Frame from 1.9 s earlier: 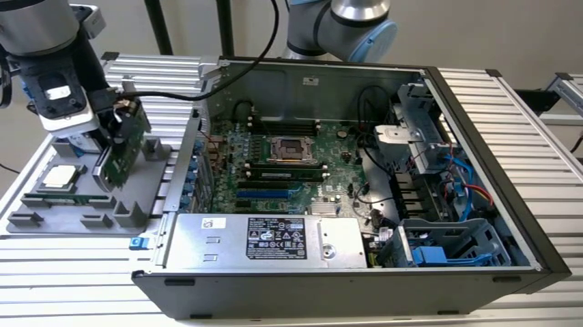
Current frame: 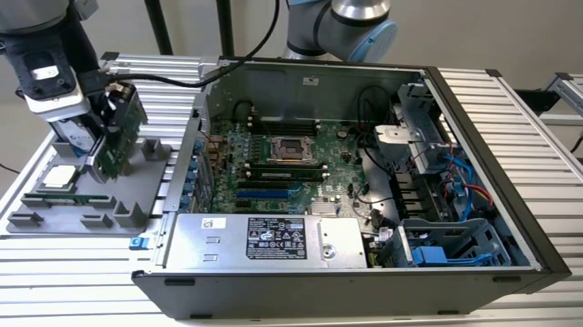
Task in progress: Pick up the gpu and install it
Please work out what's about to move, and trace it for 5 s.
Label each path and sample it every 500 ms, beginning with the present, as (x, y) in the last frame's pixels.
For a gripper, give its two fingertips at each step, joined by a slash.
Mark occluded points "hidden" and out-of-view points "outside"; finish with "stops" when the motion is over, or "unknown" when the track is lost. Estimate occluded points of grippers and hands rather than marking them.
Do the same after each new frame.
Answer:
green graphics card: (117, 135) (115, 132) (113, 129) (112, 126) (110, 123) (108, 119) (107, 116) (105, 113) (104, 110) (103, 107) (101, 104)
robot gripper: (106, 133)/(115, 132) (104, 130)/(113, 129) (102, 127)/(112, 126) (100, 123)/(110, 122) (98, 120)/(108, 119) (96, 117)/(106, 116) (95, 114)/(105, 113) (93, 111)/(103, 110) (91, 108)/(101, 108) (90, 106)/(100, 105) (88, 103)/(98, 102)

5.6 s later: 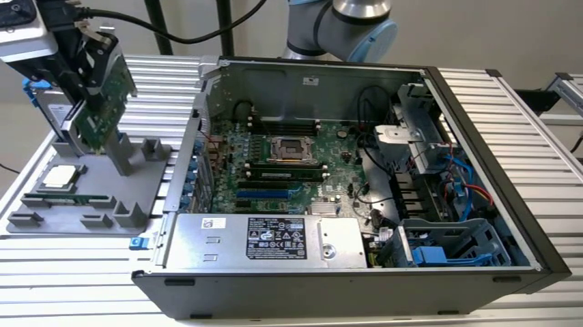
green graphics card: (99, 101) (97, 98) (96, 95) (94, 92) (93, 90) (91, 87) (90, 84) stops
robot gripper: (86, 99)/(97, 98) (84, 96)/(94, 95) (82, 93)/(92, 92) (80, 90)/(91, 90) (78, 88)/(89, 87) (77, 85)/(87, 84) (75, 82)/(86, 81) stops

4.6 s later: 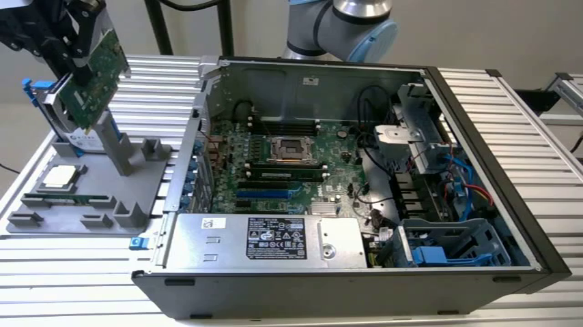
green graphics card: (88, 81) (91, 81) (94, 81) (97, 82) (100, 82) (104, 82) (108, 83) (111, 83) (115, 83) (120, 84) (124, 84)
robot gripper: (74, 79)/(85, 78) (77, 79)/(88, 78) (80, 79)/(91, 78) (83, 80)/(94, 79) (87, 80)/(98, 79) (91, 80)/(102, 79) (95, 80)/(106, 79) (99, 81)/(110, 80) (103, 81)/(114, 80) (108, 81)/(119, 80) (112, 82)/(123, 81)

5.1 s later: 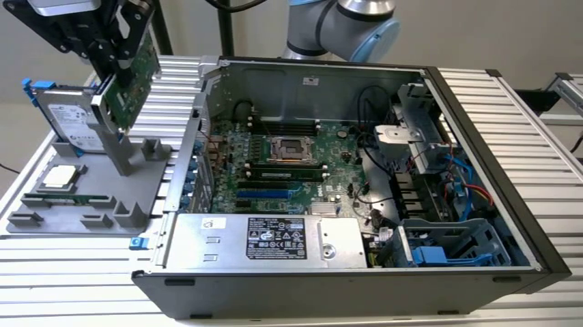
green graphics card: (125, 84) (129, 84) (133, 85) (137, 85) (142, 85) (146, 85) (150, 85) (155, 86) (160, 86) (165, 86) (169, 86)
robot gripper: (113, 82)/(124, 81) (117, 82)/(128, 81) (121, 82)/(132, 81) (126, 82)/(137, 81) (130, 82)/(142, 81) (135, 83)/(146, 82) (140, 83)/(151, 82) (145, 83)/(156, 82) (150, 83)/(162, 82) (155, 84)/(167, 83) (159, 84)/(171, 83)

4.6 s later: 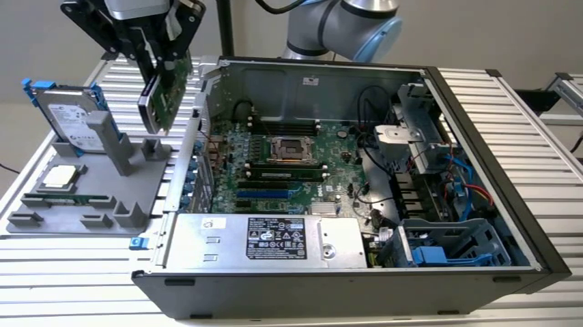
green graphics card: (166, 86) (170, 86) (174, 87) (179, 87) (184, 87) (189, 87) (193, 88) (199, 88) (204, 88) (209, 88) (215, 89)
robot gripper: (156, 84)/(168, 83) (160, 84)/(172, 83) (166, 84)/(177, 83) (171, 84)/(183, 84) (177, 84)/(189, 84) (181, 84)/(193, 84) (186, 85)/(198, 84) (191, 85)/(203, 84) (197, 85)/(209, 85) (203, 85)/(216, 85) (209, 86)/(221, 85)

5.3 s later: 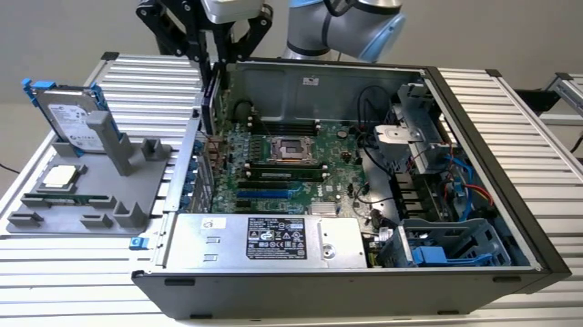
green graphics card: (217, 89) (223, 89) (228, 89) (234, 90) (240, 90) (245, 91) (253, 91) (261, 92) (269, 92) (278, 92) (287, 92)
robot gripper: (211, 86)/(224, 85) (217, 86)/(230, 86) (223, 86)/(236, 86) (228, 87)/(242, 87) (234, 87)/(248, 87) (240, 87)/(254, 87) (247, 88)/(260, 88) (254, 88)/(268, 88) (263, 88)/(277, 89) (272, 88)/(286, 89) (281, 88)/(295, 89)

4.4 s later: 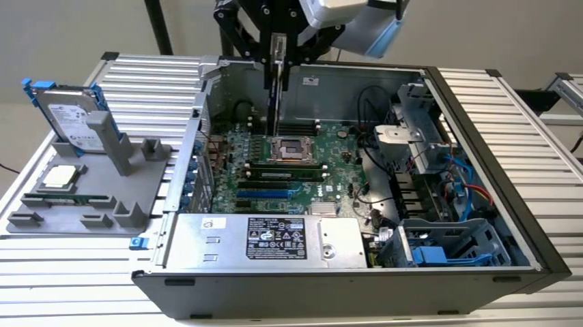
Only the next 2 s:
green graphics card: (276, 92) (285, 92) (294, 93) (303, 93) (311, 94)
robot gripper: (271, 88)/(284, 89) (280, 88)/(293, 89) (289, 89)/(302, 89) (298, 89)/(312, 90) (305, 89)/(319, 90)

